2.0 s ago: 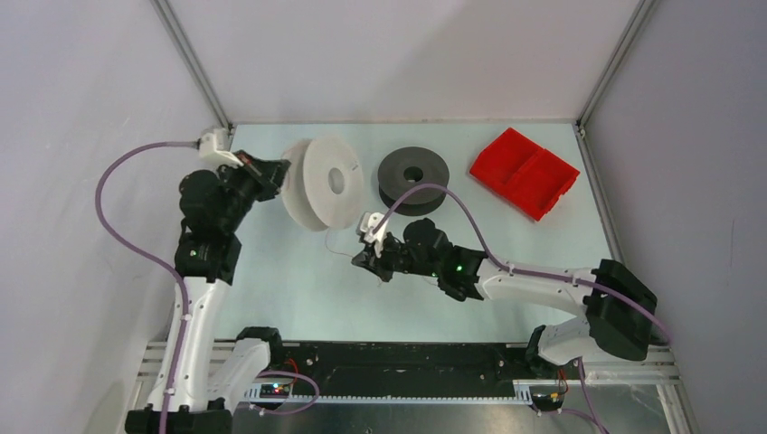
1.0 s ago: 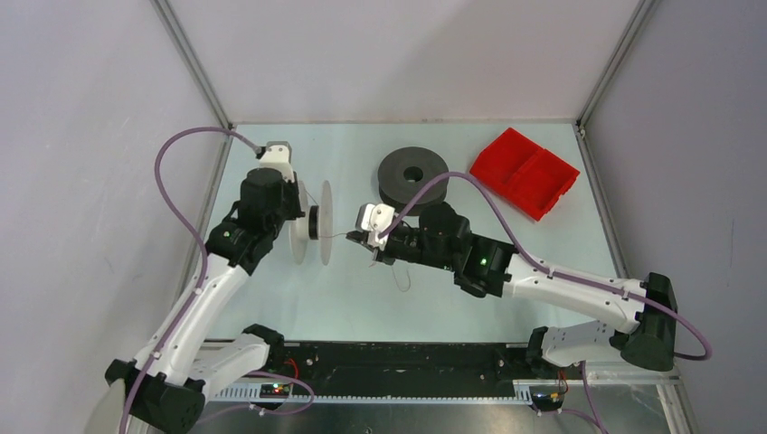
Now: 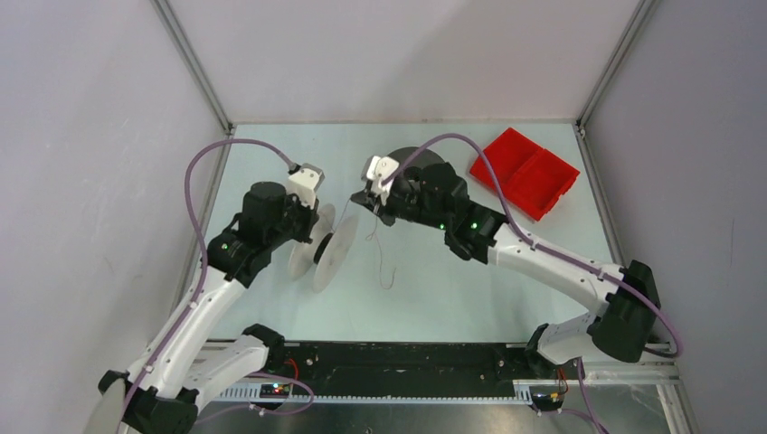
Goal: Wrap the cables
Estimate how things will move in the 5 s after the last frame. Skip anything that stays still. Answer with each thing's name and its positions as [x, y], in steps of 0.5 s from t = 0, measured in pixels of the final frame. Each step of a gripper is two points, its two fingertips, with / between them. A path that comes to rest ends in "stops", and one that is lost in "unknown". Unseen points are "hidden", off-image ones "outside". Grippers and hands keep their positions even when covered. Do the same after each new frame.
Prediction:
white spool: [322, 246] [334, 246] [340, 231] [343, 221] [342, 205] [333, 188] [316, 182] [302, 183] [312, 211] [322, 228] [332, 232]
thin red cable: [366, 235] [370, 236] [373, 241] [368, 242] [372, 232] [362, 223] [347, 223] [326, 229] [324, 229] [334, 228] [347, 231]
robot's left gripper: [317, 215]/[317, 215] [325, 211]/[325, 211] [321, 195]/[321, 195] [315, 183]/[315, 183] [310, 173]/[310, 173] [290, 162]/[290, 162] [276, 165]/[276, 165] [261, 163]/[261, 163] [295, 186]/[295, 186] [316, 212]/[316, 212] [319, 204]/[319, 204]
robot's right gripper: [352, 198]/[352, 198] [378, 199]/[378, 199] [386, 218]/[386, 217] [379, 230]/[380, 222] [369, 241]/[370, 233] [368, 261]/[369, 258] [364, 277]/[365, 276] [345, 282]/[345, 282] [334, 238]/[334, 238] [346, 203]/[346, 203] [368, 200]/[368, 200]

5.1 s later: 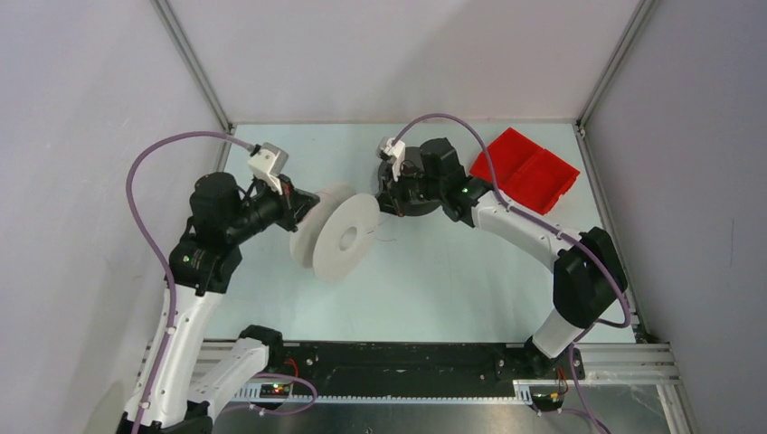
white spool: [334, 233] [343, 220] [345, 208] [345, 196] [344, 194] [344, 189] [345, 174] [337, 153] [331, 143] stops
thin red cable: [351, 231] [359, 221] [362, 211] [361, 202] [360, 201] [360, 200] [357, 189] [348, 170] [342, 157] stops
robot's left gripper: [318, 197]/[318, 197] [319, 184]/[319, 184] [313, 169]/[313, 169] [305, 162]/[305, 162] [303, 161]/[303, 161] [303, 161]/[303, 161] [300, 146]/[300, 146] [290, 147]/[290, 147] [283, 141]/[283, 141] [284, 139]/[284, 139] [284, 131]/[284, 131]
robot's right gripper: [369, 207]/[369, 207] [371, 221]/[371, 220] [376, 219]/[377, 218] [387, 219]/[389, 216] [390, 218]/[392, 213] [391, 221]/[391, 221] [373, 210]/[373, 210] [363, 174]/[363, 174] [360, 155]/[360, 155] [358, 161]/[358, 161] [359, 165]/[359, 165]

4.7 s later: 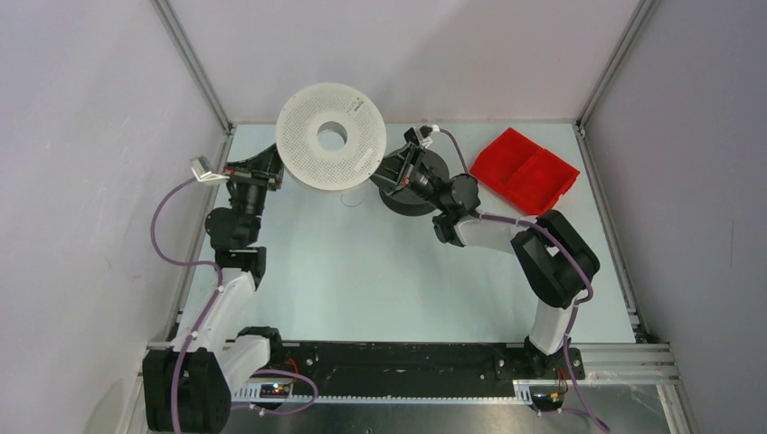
white spool: [331, 139] [334, 138] [340, 136] [346, 135] [350, 135] [352, 135] [352, 136] [356, 139] [361, 142] stops
thin red cable: [342, 157] [344, 156] [349, 150] [353, 146] [356, 145] [358, 145] [358, 146] [363, 149] [369, 153] stops
robot's left gripper: [284, 138]/[284, 138] [285, 131]/[285, 131] [293, 133]/[293, 133] [297, 132]/[297, 132] [305, 135]/[305, 135] [307, 135]/[307, 135] [305, 135]/[305, 135] [307, 136]/[307, 136] [314, 139]/[314, 139] stops
robot's right gripper: [358, 163]/[358, 163] [361, 164]/[361, 164] [363, 150]/[363, 150] [364, 141]/[364, 141] [370, 143]/[370, 143] [371, 139]/[371, 139] [370, 137]/[370, 138] [375, 138]/[375, 141] [396, 147]/[397, 150] [407, 157]/[408, 158] [424, 165]/[426, 165]

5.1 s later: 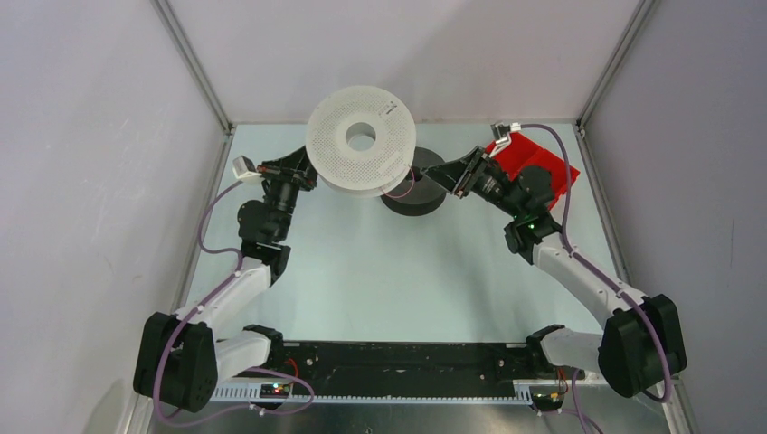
white spool: [361, 141] [361, 143] [361, 143] [365, 141] [366, 136] [364, 131] [362, 129] [366, 131] [369, 134] [373, 139] [381, 156]
thin red cable: [373, 155] [373, 155] [372, 156] [373, 153] [370, 145] [369, 140] [367, 138] [371, 141] [377, 144] [381, 149] [387, 165]
robot's left gripper: [318, 138]/[318, 138] [319, 138]/[319, 138] [319, 138]/[319, 138] [325, 139]/[325, 139] [320, 137]/[320, 137] [321, 138]/[321, 138] [318, 137]/[318, 137] [322, 138]/[322, 138] [325, 138]/[325, 138] [330, 139]/[330, 139] [335, 150]/[335, 150]
robot's right gripper: [421, 168]/[424, 168] [415, 172]/[417, 172] [409, 177]/[409, 177] [382, 167]/[382, 167] [371, 155]/[371, 155] [385, 143]/[385, 143] [382, 139]/[382, 139] [386, 149]/[388, 150] [414, 165]/[419, 166] [447, 161]/[454, 157] [413, 217]/[419, 199]

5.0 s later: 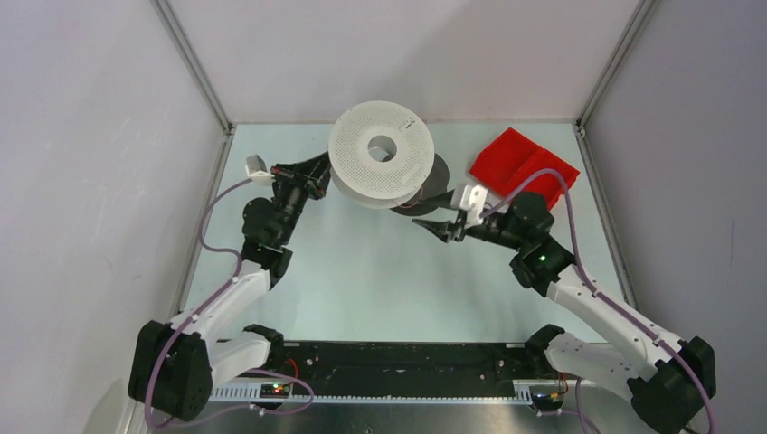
white spool: [381, 156] [381, 164] [382, 166] [379, 169] [375, 172] [375, 173] [378, 176] [377, 174] [366, 164] [365, 169] [363, 185]
thin red cable: [387, 165] [387, 173] [387, 176] [384, 179] [383, 181] [383, 181] [386, 184] [384, 185] [375, 183] [368, 190] [362, 203]
robot's left gripper: [335, 150]/[335, 150] [335, 157]/[335, 157] [335, 159]/[335, 159] [332, 162]/[332, 162] [330, 165]/[330, 165] [330, 166]/[330, 166] [334, 168]/[334, 168] [334, 168]/[334, 168] [320, 158]/[320, 158] [319, 158]/[319, 158] [326, 165]/[326, 165]
robot's right gripper: [413, 217]/[418, 200] [398, 221]/[402, 206] [399, 215]/[399, 215] [385, 217]/[385, 217] [397, 232]/[400, 222] [427, 216]/[436, 203] [429, 202]/[440, 188] [421, 197]/[425, 192] [402, 218]/[402, 218] [389, 237]/[389, 237] [359, 207]/[359, 207]

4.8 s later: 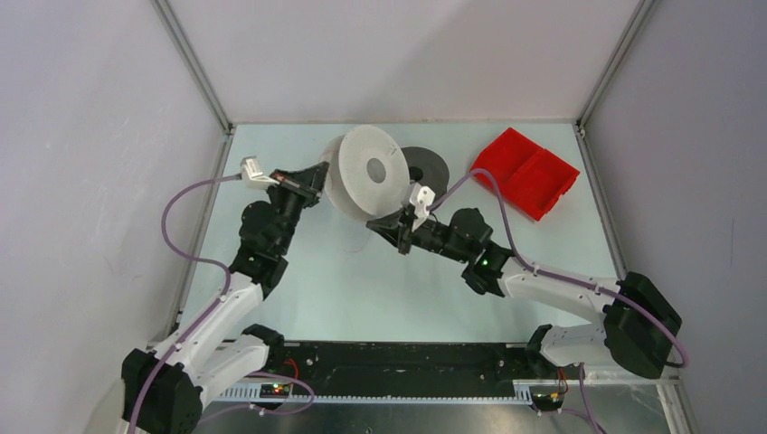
white spool: [364, 174] [361, 198] [355, 208] [345, 202] [341, 194] [347, 182] [361, 184] [371, 190] [362, 177] [349, 184] [348, 210]
thin red cable: [362, 195] [361, 212] [358, 218] [346, 207] [341, 197] [347, 185] [361, 185] [371, 191] [362, 179] [350, 188] [348, 212]
robot's left gripper: [325, 162]/[325, 162] [333, 177]/[333, 177] [332, 188]/[332, 188] [315, 177]/[315, 177] [305, 177]/[305, 177] [303, 159]/[303, 159] [318, 159]/[318, 159] [329, 159]/[329, 159] [323, 153]/[323, 153] [316, 156]/[316, 156] [331, 186]/[331, 186]
robot's right gripper: [367, 222]/[367, 222] [353, 189]/[353, 189] [364, 185]/[368, 181] [389, 239]/[396, 231] [376, 255]/[386, 243] [386, 232]/[398, 218] [405, 202]/[409, 195] [397, 211]/[398, 203] [403, 218]/[403, 218] [370, 232]/[370, 232] [368, 212]/[368, 212]

